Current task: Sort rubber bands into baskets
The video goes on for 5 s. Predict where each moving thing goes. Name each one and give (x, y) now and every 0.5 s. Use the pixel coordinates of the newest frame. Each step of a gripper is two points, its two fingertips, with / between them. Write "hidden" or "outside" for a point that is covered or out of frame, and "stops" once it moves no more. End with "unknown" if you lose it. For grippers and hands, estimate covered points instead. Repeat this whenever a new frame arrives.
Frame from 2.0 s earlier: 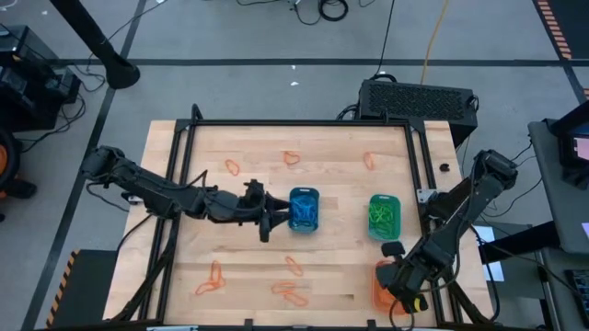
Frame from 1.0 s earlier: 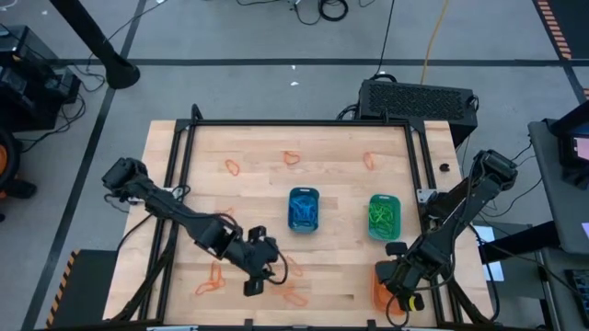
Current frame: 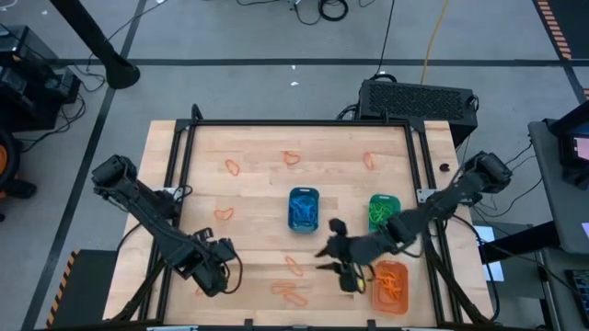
orange rubber band: hidden hidden hidden hidden hidden (263, 241) (281, 225) (284, 223) (289, 221) (296, 222) hidden
robot's left gripper: (221, 258)/(224, 269) (209, 260)/(214, 269) (208, 256)/(213, 265) (216, 263)/(217, 264) (234, 253)/(234, 253) (267, 236)/(267, 236) (284, 215)/(284, 215) (287, 217)/(287, 217) (288, 215)/(288, 216) (280, 238)/(280, 245) (251, 227)/(254, 233)
robot's right gripper: (319, 268)/(318, 259) (302, 261)/(300, 252) (303, 262)/(301, 253) (302, 259)/(300, 250) (300, 257)/(299, 248) (291, 244)/(291, 231) (286, 238)/(288, 219) (283, 228)/(285, 213) (284, 225)/(284, 224) (294, 228)/(294, 228) (356, 271)/(356, 271)

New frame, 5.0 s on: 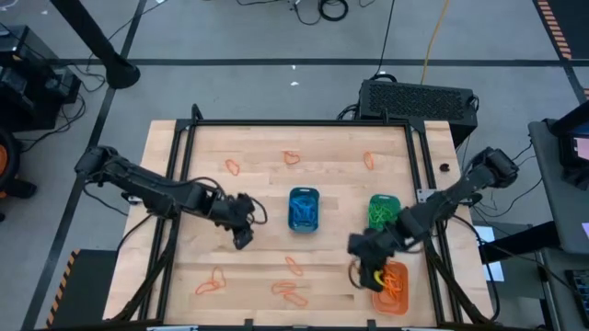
orange rubber band: (232, 167) hidden hidden hidden hidden hidden (260, 177) (272, 192) (294, 218) (304, 229) (304, 233)
robot's left gripper: (251, 227)/(254, 233) (242, 184)/(247, 188) (228, 166)/(234, 170) (234, 170)/(240, 174) (235, 174)/(240, 178) (237, 175)/(238, 176) (247, 175)/(247, 175) (281, 196)/(281, 196) (295, 224)/(295, 224) (303, 236)/(303, 236) (302, 238)/(302, 238)
robot's right gripper: (356, 271)/(356, 271) (383, 292)/(383, 292) (388, 284)/(388, 283) (385, 289)/(389, 277) (392, 296)/(397, 283) (387, 292)/(392, 280) (368, 276)/(373, 264) (323, 238)/(327, 225) (308, 224)/(311, 209) (309, 234)/(309, 218) (302, 244)/(299, 227)

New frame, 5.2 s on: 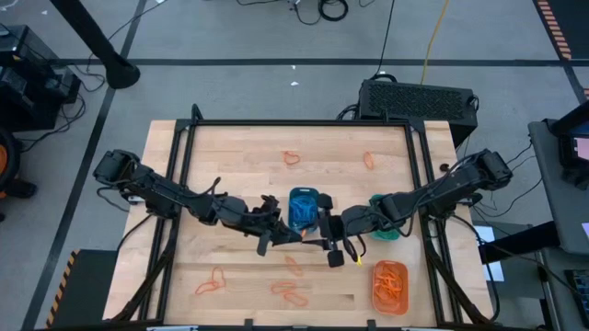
orange rubber band: (304, 234) (304, 234) hidden hidden hidden (380, 290) (381, 290) hidden hidden hidden hidden
robot's left gripper: (302, 239)/(302, 239) (302, 238)/(302, 240) (295, 236)/(295, 241) (277, 216)/(279, 221) (271, 209)/(274, 215) (269, 210)/(272, 216) (264, 212)/(267, 218) (242, 255)/(243, 263) (223, 281)/(223, 291) (215, 280)/(215, 291) (214, 279)/(215, 289)
robot's right gripper: (301, 241)/(300, 230) (300, 235)/(300, 235) (311, 235)/(311, 235) (348, 255)/(348, 255) (378, 290)/(378, 290) (391, 289)/(391, 289) (395, 284)/(395, 282) (397, 287)/(399, 278) (392, 283)/(394, 273) (389, 280)/(391, 270) (386, 286)/(388, 277)

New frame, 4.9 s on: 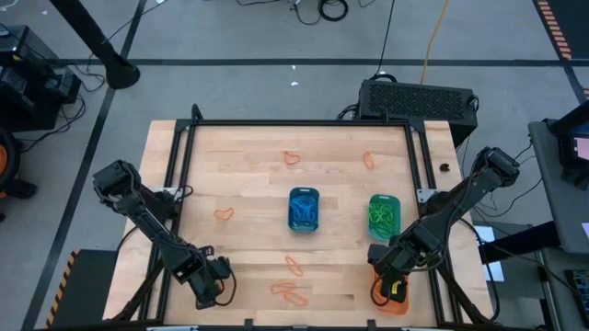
orange rubber band: hidden hidden hidden hidden (294, 222) (297, 216) (300, 215) (312, 223) (347, 256) hidden hidden
robot's left gripper: (214, 278)/(215, 289) (216, 287)/(216, 288) (223, 284)/(223, 284) (277, 242)/(277, 242) (293, 211)/(293, 211) (299, 209)/(299, 209) (298, 205)/(298, 205) (290, 207)/(292, 215) (282, 244)/(281, 254) (284, 269)/(281, 280) (282, 279)/(279, 291)
robot's right gripper: (388, 285)/(390, 276) (383, 284)/(385, 275) (357, 282)/(357, 274) (318, 242)/(317, 232) (297, 226)/(297, 211) (296, 227)/(296, 209) (295, 212)/(295, 211) (303, 212)/(303, 212) (358, 268)/(358, 268) (388, 288)/(388, 288) (391, 291)/(391, 291)

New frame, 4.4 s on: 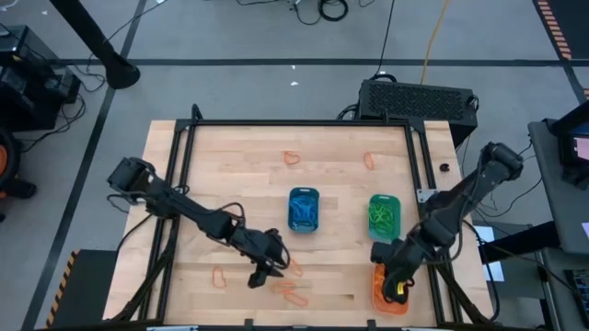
orange rubber band: (283, 288) (283, 288) (283, 288) (283, 288) (283, 288) (286, 264) (300, 231) (303, 218) (304, 210) (306, 201) (306, 201)
robot's left gripper: (285, 265)/(283, 276) (280, 279)/(277, 290) (284, 275)/(282, 287) (286, 280)/(284, 291) (284, 286)/(284, 286) (289, 260)/(289, 260) (306, 221)/(306, 221) (307, 209)/(307, 209) (308, 204)/(308, 204) (309, 194)/(309, 194) (309, 194)/(309, 194)
robot's right gripper: (385, 286)/(385, 286) (392, 292)/(392, 292) (392, 284)/(393, 280) (391, 286)/(394, 274) (399, 292)/(401, 282) (382, 283)/(384, 275) (330, 256)/(330, 247) (304, 228)/(305, 218) (301, 225)/(302, 207) (291, 221)/(293, 203) (291, 214)/(292, 204)

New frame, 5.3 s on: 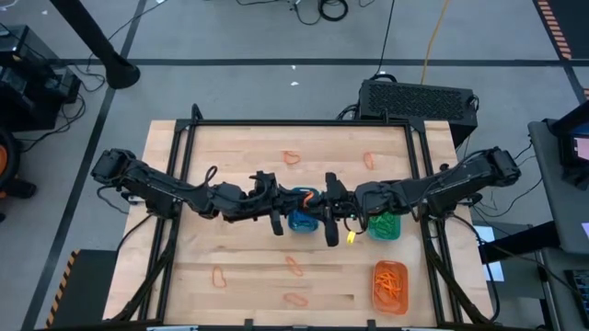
orange rubber band: (307, 200) (333, 229) (359, 258) (385, 287) hidden hidden hidden hidden (387, 291) stops
orange rubber band: hidden hidden hidden (224, 214) (224, 214) (224, 214) (224, 214) (224, 214) hidden (290, 202) (293, 199)
robot's left gripper: (309, 194)/(309, 196) (307, 211)/(309, 221) (275, 207)/(280, 217) (269, 191)/(275, 200) (239, 195)/(245, 205) (230, 203)/(236, 214) (227, 201)/(234, 211) (226, 208)/(233, 216) (231, 215)/(232, 215) (281, 211)/(281, 211) (296, 195)/(296, 195)
robot's right gripper: (297, 209)/(297, 208) (315, 207)/(315, 207) (372, 258)/(372, 257) (397, 286)/(397, 286) (400, 293)/(400, 293) (397, 301)/(400, 294) (397, 309)/(403, 297) (388, 306)/(394, 295) (372, 287)/(376, 276) (335, 249)/(338, 237) (303, 220)/(307, 206)

